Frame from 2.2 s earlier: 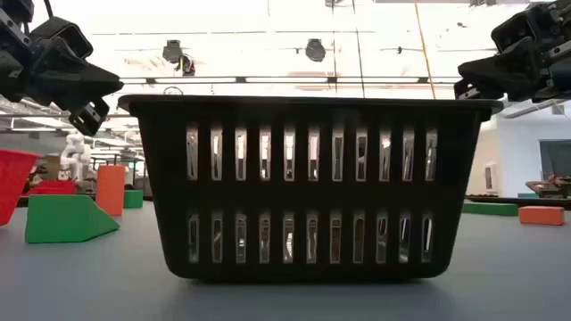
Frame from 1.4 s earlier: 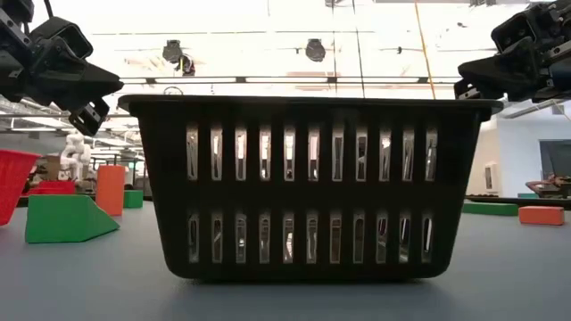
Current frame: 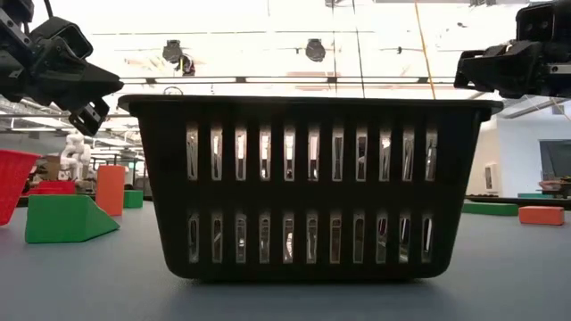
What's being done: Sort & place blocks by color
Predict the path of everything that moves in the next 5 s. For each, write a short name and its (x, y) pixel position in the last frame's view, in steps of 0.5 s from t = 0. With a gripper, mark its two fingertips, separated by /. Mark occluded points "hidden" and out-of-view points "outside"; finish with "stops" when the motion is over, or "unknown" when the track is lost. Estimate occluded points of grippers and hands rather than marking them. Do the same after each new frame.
robot's left gripper: (121, 85)/(117, 81) (129, 76)/(126, 72) (139, 60)/(137, 57) (173, 68)/(178, 61) (212, 87)/(228, 80) (216, 100)/(230, 95) (214, 97)/(227, 92) (216, 95)/(229, 90) (217, 94)/(230, 89) (217, 94)/(230, 89) (212, 92)/(226, 90)
robot's right gripper: (463, 73)/(463, 73) (460, 69)/(460, 69) (426, 68)/(425, 69) (402, 79)/(409, 82) (382, 127)/(389, 126) (405, 179)/(409, 176) (424, 181)/(422, 178) (429, 190)/(429, 189) (436, 207)/(435, 205) (433, 207)/(431, 206) (392, 140)/(390, 145)

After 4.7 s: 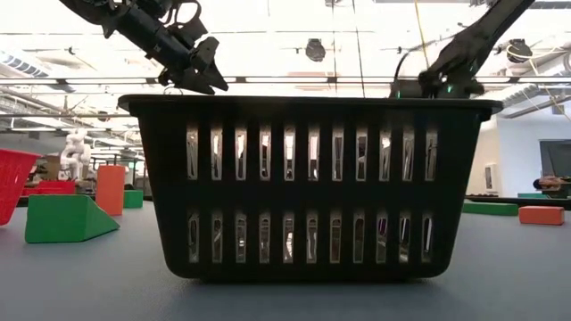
black slotted basket: (310, 188) (310, 188) (310, 188) (310, 188) (307, 188) (304, 188) (302, 188) (302, 188) (302, 188) (300, 188) (293, 189)
red block: hidden hidden hidden (296, 134) (295, 167) (293, 201) (292, 235) (292, 235) (292, 235) (290, 234) (279, 232)
red rectangular block: hidden hidden hidden hidden hidden hidden hidden hidden (285, 57) (284, 92) (304, 187)
robot's left gripper: (217, 94)/(230, 89) (214, 86)/(228, 84) (230, 75)/(243, 65) (227, 83)/(237, 72) (228, 94)/(237, 84) (248, 153)/(241, 151) (259, 194)/(246, 193) (254, 210)/(246, 212) (266, 117)/(259, 110) (285, 108)/(278, 93) (301, 123)/(291, 81)
robot's right gripper: (425, 194)/(425, 195) (375, 107)/(370, 115) (346, 75)/(335, 89) (327, 110)/(313, 130) (298, 97)/(292, 115) (314, 50)/(318, 62) (339, 85)/(341, 95) (352, 101)/(353, 109) (352, 91)/(355, 99) (355, 72)/(357, 85) (360, 82)/(362, 92)

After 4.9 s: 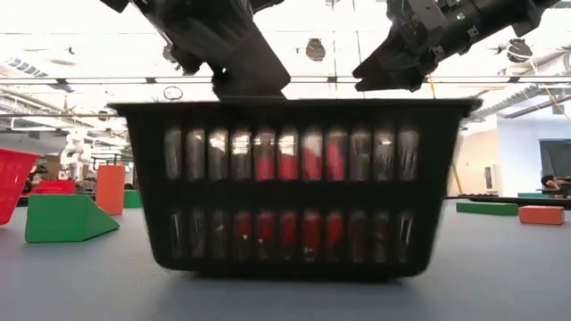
red block: (282, 232) (266, 235) stops
red rectangular block: (301, 175) (319, 236) stops
robot's left gripper: (298, 120)/(288, 83) (301, 50)/(312, 14) (265, 11)/outside (262, 36)/(270, 17) (261, 36)/(269, 17) (249, 46)/(254, 30) (246, 44)/(252, 26) (246, 41)/(251, 21) (246, 40)/(251, 20) (247, 40)/(251, 19) (250, 33)/(255, 11)
robot's right gripper: (356, 75)/(359, 87) (384, 144)/(395, 150) (375, 190)/(391, 199) (378, 202)/(396, 209) (397, 207)/(406, 208) (392, 160)/(395, 166) (509, 74)/(501, 94) outside outside outside/(559, 78) outside/(415, 6)

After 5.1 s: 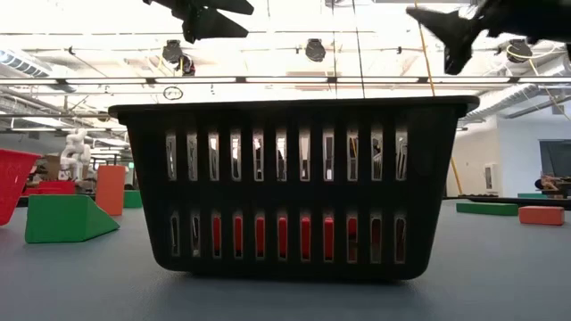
long flat green block: (487, 209) (487, 209) (487, 209) (487, 209) (487, 209) (496, 205) (518, 137) hidden hidden hidden hidden
robot's right gripper: outside/(404, 11) (395, 91)/(409, 98) (445, 167)/(461, 163) (471, 183)/(488, 177) (493, 207)/(506, 202) (508, 201)/(514, 199) (538, 129)/(539, 137) outside outside outside (502, 96)/(496, 121)

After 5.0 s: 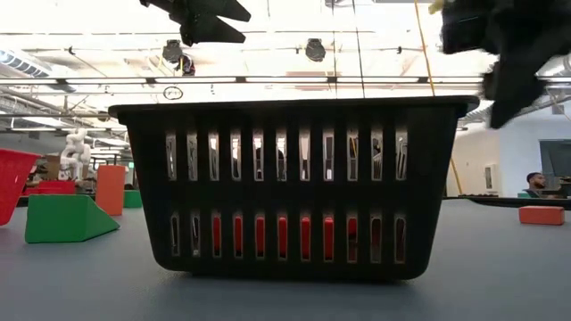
orange rectangular block: (542, 215) (542, 215) (542, 215) (537, 215) (518, 204) (447, 150) (375, 96) (326, 59) (310, 48) (294, 36) (288, 31)
robot's left gripper: (247, 39)/(252, 18) (246, 40)/(250, 22) (245, 42)/(250, 25) (243, 47)/(247, 31) (243, 47)/(248, 31) (248, 34)/(253, 17) outside outside (289, 7)/(279, 0) (307, 21)/(292, 10) (301, 33)/(292, 27)
robot's right gripper: (502, 96)/(496, 121) (502, 141)/(473, 149) (555, 186)/(508, 187) outside/(519, 197) (557, 216)/(526, 214) (471, 143)/(452, 141) (348, 75)/(343, 88) (321, 35)/(314, 57) (320, 4)/(311, 27) (299, 18)/(290, 42) (297, 18)/(288, 43)

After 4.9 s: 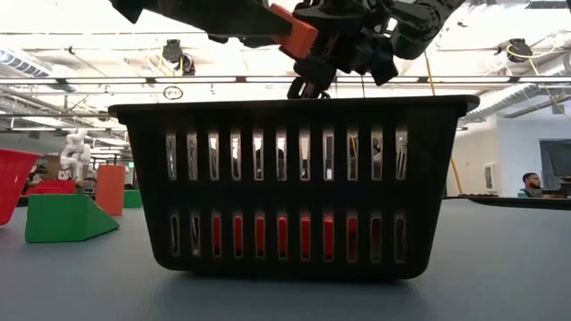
orange rectangular block: (288, 31) (287, 32) (202, 4) (29, 70) hidden hidden hidden hidden hidden hidden hidden
orange cylinder block: (110, 190) (110, 190) (110, 190) (110, 190) (110, 190) (110, 190) (110, 190) (110, 190) (110, 190) (114, 170) (118, 151)
robot's left gripper: (303, 36)/(292, 29) (295, 30)/(291, 28) (206, 3)/outside (27, 84)/(20, 75) outside outside (109, 144)/(111, 140) (113, 172)/(113, 178) (111, 183)/(112, 190) (120, 185)/(122, 189) (111, 186)/(112, 188)
robot's right gripper: (298, 18)/(288, 43) (293, 17)/(281, 49) (299, 19)/(282, 52) (273, 88)/(267, 107) (272, 89)/(267, 107) (269, 88)/(265, 106) (279, 105)/(276, 122) (286, 114)/(282, 130) stops

